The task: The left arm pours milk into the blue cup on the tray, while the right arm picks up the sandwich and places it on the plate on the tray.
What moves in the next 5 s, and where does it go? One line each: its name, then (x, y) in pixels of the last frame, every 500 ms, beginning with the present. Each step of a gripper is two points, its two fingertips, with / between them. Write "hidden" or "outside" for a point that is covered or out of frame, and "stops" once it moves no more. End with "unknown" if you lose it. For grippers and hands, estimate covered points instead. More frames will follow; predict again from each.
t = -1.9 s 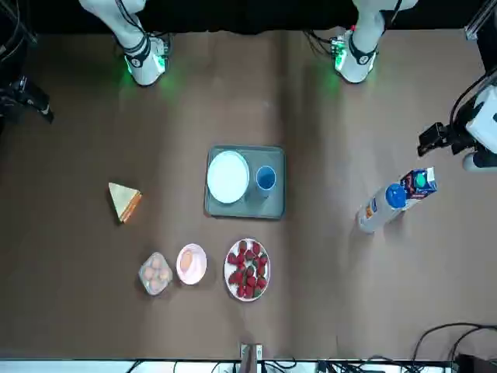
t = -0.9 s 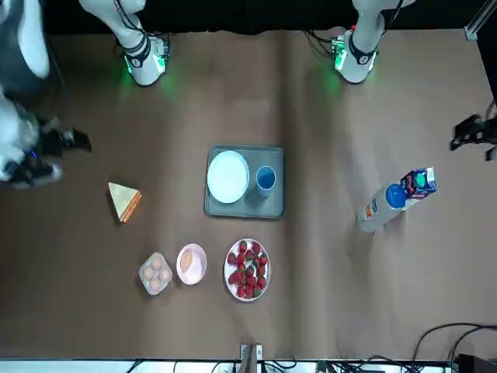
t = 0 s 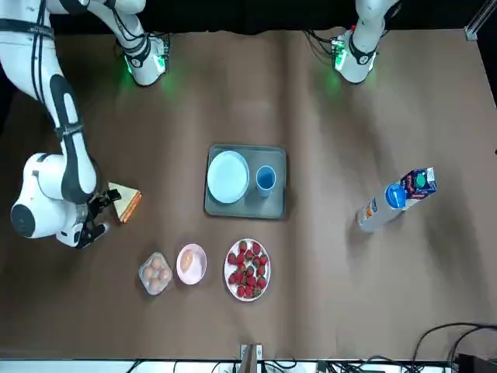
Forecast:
triangular sandwich: (124, 201) (124, 201) (126, 200) (137, 195) (165, 184) (205, 178) (225, 177) (229, 177) stops
left gripper: (120, 194)/(123, 198) (125, 192)/(128, 197) (126, 192)/(128, 197) (133, 190)/(136, 194) (161, 180)/(163, 185) (203, 173)/(204, 179) (225, 172)/(226, 178) (230, 173)/(230, 179) (198, 179)/(198, 184) (159, 167)/(160, 174) (127, 140)/(129, 152)
right gripper: outside (473, 174)/(489, 202) (464, 181)/(478, 210) (450, 180)/(460, 211) (438, 175)/(443, 207) (429, 172)/(432, 205) (424, 172)/(425, 206) (419, 174)/(419, 208) (417, 175)/(418, 208) (415, 176)/(417, 208) (412, 179)/(412, 210)

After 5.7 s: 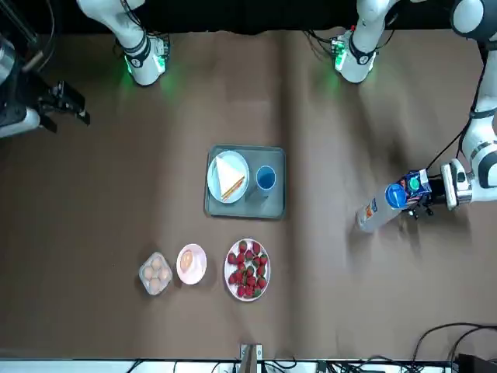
blue milk carton with green cap: (412, 190) (422, 188) (433, 186) (424, 178) (377, 158) (323, 158) (311, 168) (302, 171) (297, 174) (295, 177) (294, 180)
right gripper: (408, 183)/(405, 211) (422, 175)/(417, 207) (436, 168)/(429, 203) (428, 158)/(423, 194) (377, 141)/(382, 174) (319, 141)/(327, 171) (302, 153)/(303, 174) (290, 155)/(286, 174) (283, 158)/(278, 175) (281, 161)/(276, 177) (280, 163)/(273, 180)

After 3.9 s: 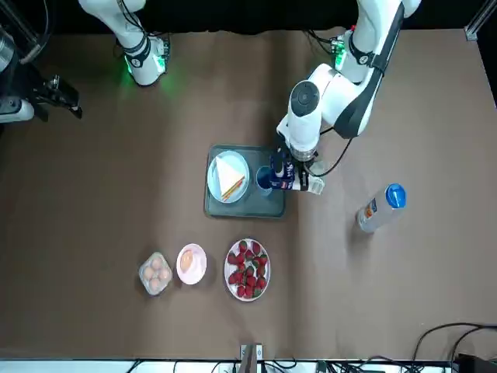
blue milk carton with green cap: (297, 174) (296, 177) (294, 179) (321, 168) (351, 156) (407, 145) (443, 155) (428, 179) (418, 186) stops
right gripper: (283, 158)/(278, 175) (282, 160)/(276, 177) (280, 163)/(274, 179) (312, 153)/(310, 174) (349, 141)/(351, 167) (410, 130)/(408, 162) (447, 140)/(439, 173) (429, 168)/(422, 194) (417, 175)/(412, 202) (416, 175)/(411, 203) (415, 173)/(412, 207)

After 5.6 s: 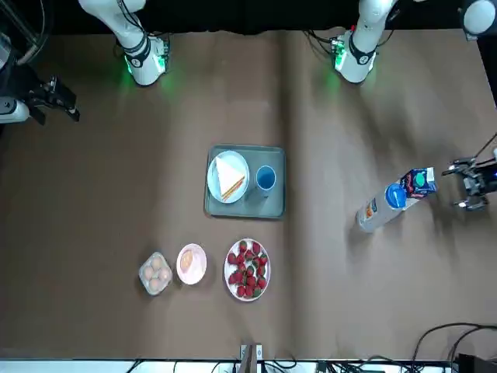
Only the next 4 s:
left gripper: (75, 102)/(78, 120) (75, 102)/(78, 120) (75, 102)/(78, 120) (70, 103)/(73, 121) (63, 104)/(66, 121) (59, 105)/(62, 121) (54, 104)/(58, 120) (48, 102)/(53, 118) (51, 99)/(55, 116)
right gripper: (443, 173)/(454, 204) (463, 173)/(473, 209) (434, 191)/(447, 226) (414, 178)/(423, 196) (396, 160)/(399, 159) (391, 141)/(391, 126) (406, 126)/(406, 108) (407, 128)/(407, 111) (401, 145)/(401, 131)

